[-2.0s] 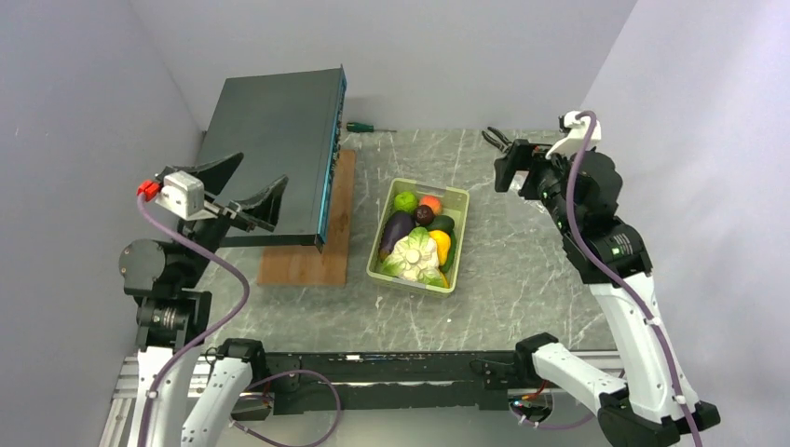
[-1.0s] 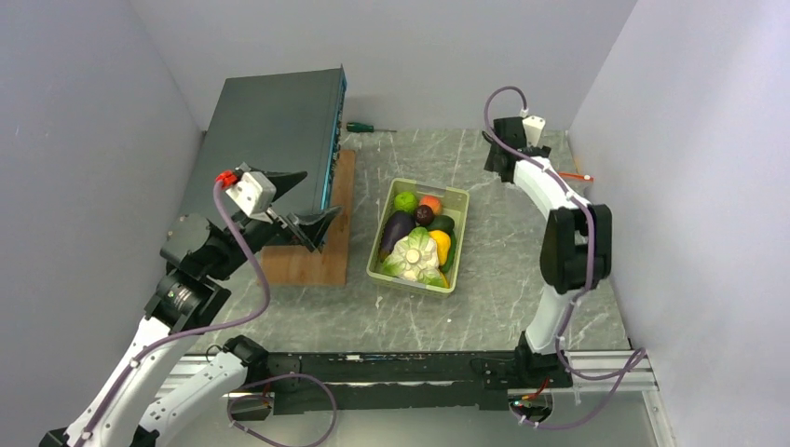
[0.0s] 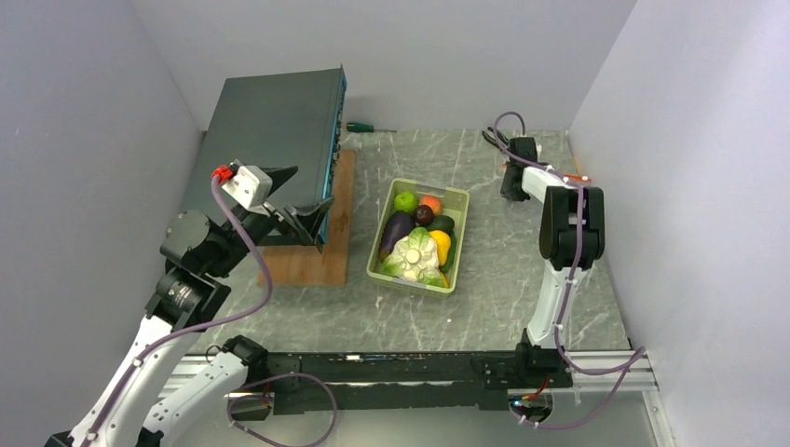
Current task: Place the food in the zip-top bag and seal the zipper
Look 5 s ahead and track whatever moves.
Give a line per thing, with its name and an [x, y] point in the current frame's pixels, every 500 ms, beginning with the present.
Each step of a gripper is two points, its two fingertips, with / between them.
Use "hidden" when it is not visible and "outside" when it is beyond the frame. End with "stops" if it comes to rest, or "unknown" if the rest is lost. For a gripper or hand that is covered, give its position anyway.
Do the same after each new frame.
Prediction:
clear zip-top bag with orange zipper: [543, 198] [526, 189] [505, 195] [497, 227] [491, 255] [487, 257] [486, 257] [486, 257] [498, 251] [506, 249] [508, 249]
robot's left gripper: [298, 167]/[334, 195] [296, 166]/[332, 192] [297, 166]/[333, 189] [410, 165]/[439, 193] [450, 190]/[488, 197] [436, 197]/[474, 195] [427, 219]/[459, 219] [444, 223]/[453, 223] [464, 223]/[464, 223] [495, 225]/[495, 225] [491, 231]/[491, 231]
robot's right gripper: [510, 198]/[514, 198] [513, 190]/[513, 190] [489, 189]/[490, 189] [481, 215]/[482, 215] [484, 230]/[485, 230] [497, 243]/[500, 244] [499, 247]/[509, 252] [492, 247]/[513, 257] [499, 220]/[530, 237] [512, 208]/[535, 228] [516, 214]/[537, 234]

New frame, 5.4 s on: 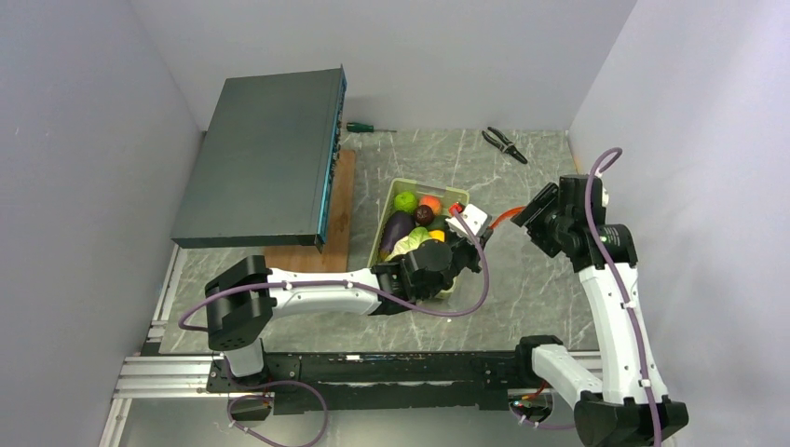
clear zip-top bag with orange zipper: [509, 248] [508, 248] [507, 247] [508, 246] [509, 246] [507, 248] [504, 252] [505, 254] [504, 253] [501, 233] [497, 237]
robot's left gripper: [491, 230]/[491, 230] [491, 229]/[491, 229] [491, 229]/[491, 229] [491, 229]/[491, 229] [491, 229]/[491, 229] [492, 229]/[492, 229] [493, 231]/[493, 231] [493, 240]/[493, 240] [493, 240]/[493, 240] [463, 224]/[489, 244] [482, 222]/[500, 235]
robot's right gripper: [515, 219]/[534, 237] [519, 214]/[538, 233] [518, 209]/[535, 228] [517, 207]/[534, 225] [520, 201]/[538, 220] [516, 216]/[528, 227] [502, 219]/[518, 237] [492, 215]/[503, 232] [500, 220]/[505, 226] [501, 200]/[501, 200] [496, 202]/[497, 202]

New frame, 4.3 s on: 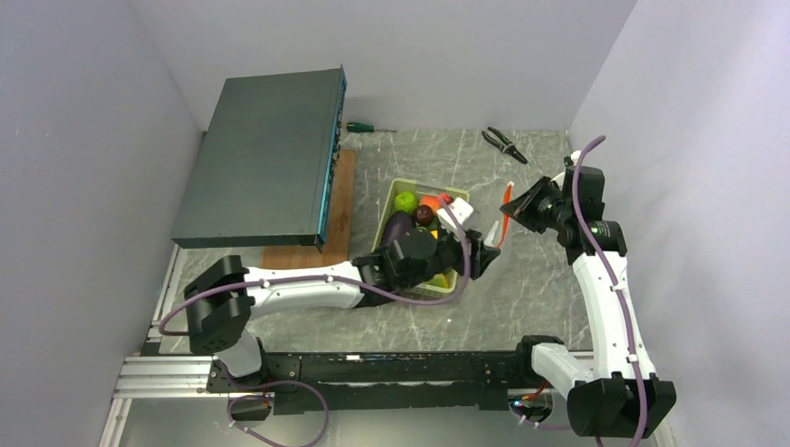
clear zip-top bag with orange zipper: [502, 231] [498, 235] [496, 240] [492, 243] [487, 247] [483, 257] [476, 261] [480, 261] [485, 261] [491, 264] [499, 262]
robot's left gripper: [480, 234]/[498, 249] [486, 205]/[505, 218] [480, 241]/[495, 253] [481, 243]/[488, 250] [465, 254]/[465, 254] [466, 244]/[466, 244] [458, 251]/[458, 251] [430, 220]/[458, 245] [422, 210]/[455, 237] [427, 215]/[459, 243] [423, 208]/[456, 237]
robot's right gripper: [503, 208]/[504, 208] [498, 201]/[498, 201] [489, 205]/[491, 205] [478, 212]/[480, 213] [472, 215]/[480, 219] [466, 221]/[489, 227] [449, 237]/[472, 243] [481, 237]/[514, 254] [489, 230]/[521, 249] [479, 235]/[509, 249] [499, 240]/[500, 241]

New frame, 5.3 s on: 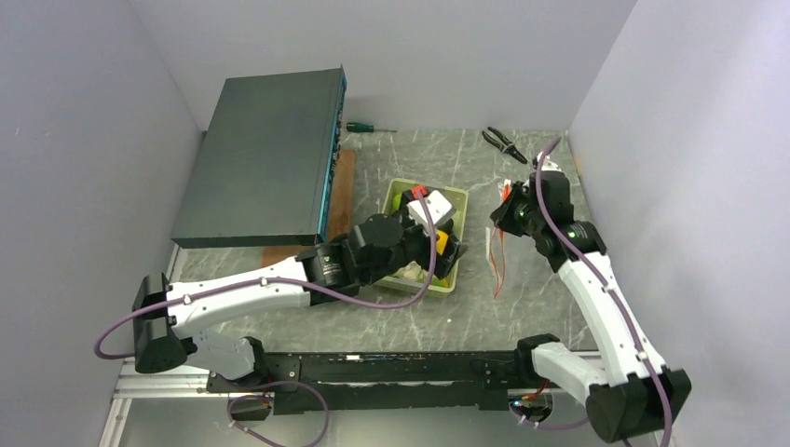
clear zip-top bag with orange zipper: [505, 245] [492, 250] [486, 253] [484, 255] [481, 255] [479, 250] [479, 248] [477, 247] [488, 235] [502, 220] [501, 223]
robot's left gripper: [439, 218]/[466, 247] [462, 253]/[479, 272] [454, 244]/[473, 260] [456, 252]/[471, 264] [464, 260]/[464, 260] [460, 252]/[460, 252] [460, 252]/[460, 252] [458, 252]/[458, 252] [452, 242]/[452, 242] [443, 234]/[443, 234] [444, 237]/[444, 237]
robot's right gripper: [493, 215]/[494, 215] [476, 222]/[476, 222] [469, 227]/[470, 227] [461, 231]/[461, 232] [464, 235]/[474, 240] [465, 241]/[501, 245] [464, 246]/[493, 246] [460, 244]/[479, 244] [486, 242]/[487, 242] [520, 248]/[521, 248] [501, 242]/[502, 243]

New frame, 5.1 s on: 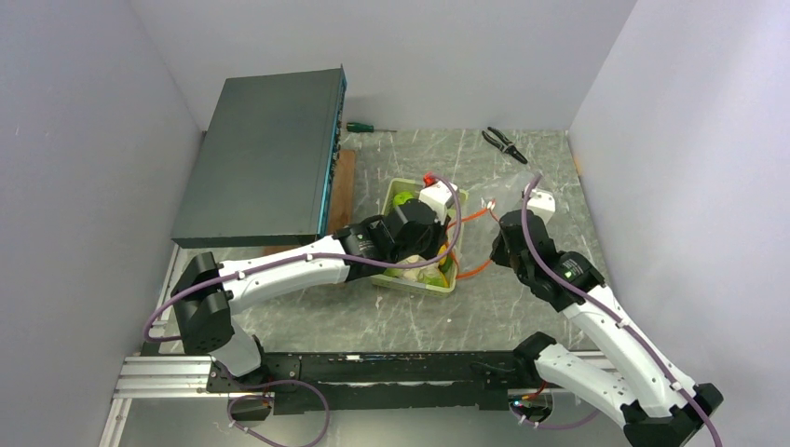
clear zip-top bag with orange zipper: [501, 223] [496, 231] [501, 243] [503, 262] [486, 257] [477, 250] [474, 248] [471, 246] [474, 245] [485, 245] [503, 245]
robot's left gripper: [446, 238]/[446, 238] [451, 243]/[451, 243] [439, 237]/[466, 256] [430, 223]/[461, 248] [434, 235]/[463, 257] [447, 250]/[448, 251] [446, 246]/[446, 246] [445, 250]/[445, 250] [447, 250]/[447, 250] [447, 250]/[447, 250] [440, 243]/[463, 254]
robot's right gripper: [496, 242]/[502, 243] [482, 236]/[489, 237] [504, 236]/[505, 237] [509, 259]/[510, 259] [475, 249]/[476, 249] [466, 246]/[468, 246] [463, 251]/[488, 252] [459, 244]/[478, 245] [450, 238]/[468, 238] [471, 242]/[472, 242] [505, 244]/[506, 244]

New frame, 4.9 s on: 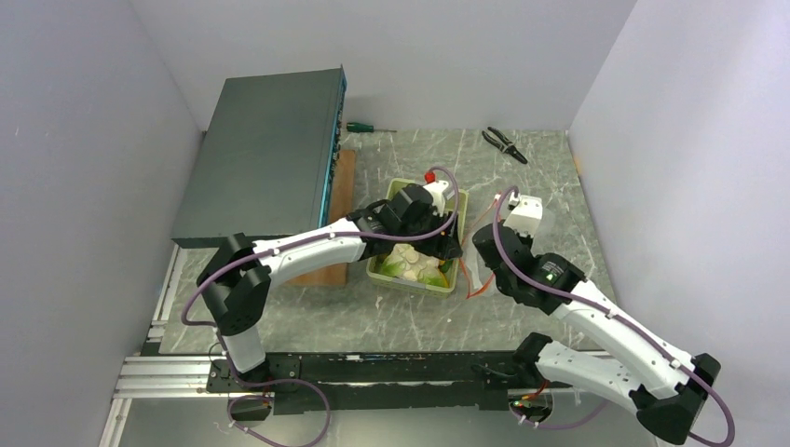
white cauliflower with green leaves: [413, 257] [413, 257] [414, 257] [418, 261] [423, 261] [436, 253] [440, 258] [442, 264] [432, 258] [413, 246] [406, 264]
robot's left gripper: [442, 246]/[461, 254] [402, 228]/[437, 234] [390, 241]/[425, 242] [410, 244]/[432, 245] [424, 247]/[425, 247] [434, 239]/[437, 241] [454, 240]/[457, 243] [441, 249]/[446, 251] [431, 243]/[439, 245] [410, 227]/[418, 229] [403, 241]/[438, 254]
robot's right gripper: [502, 245]/[503, 245] [504, 246]/[505, 246] [503, 244]/[504, 244] [498, 243]/[499, 243] [494, 242]/[495, 242] [484, 238]/[485, 238] [478, 239]/[479, 239] [469, 240]/[470, 240] [456, 245]/[456, 245] [491, 239]/[492, 239] [490, 243]/[491, 243]

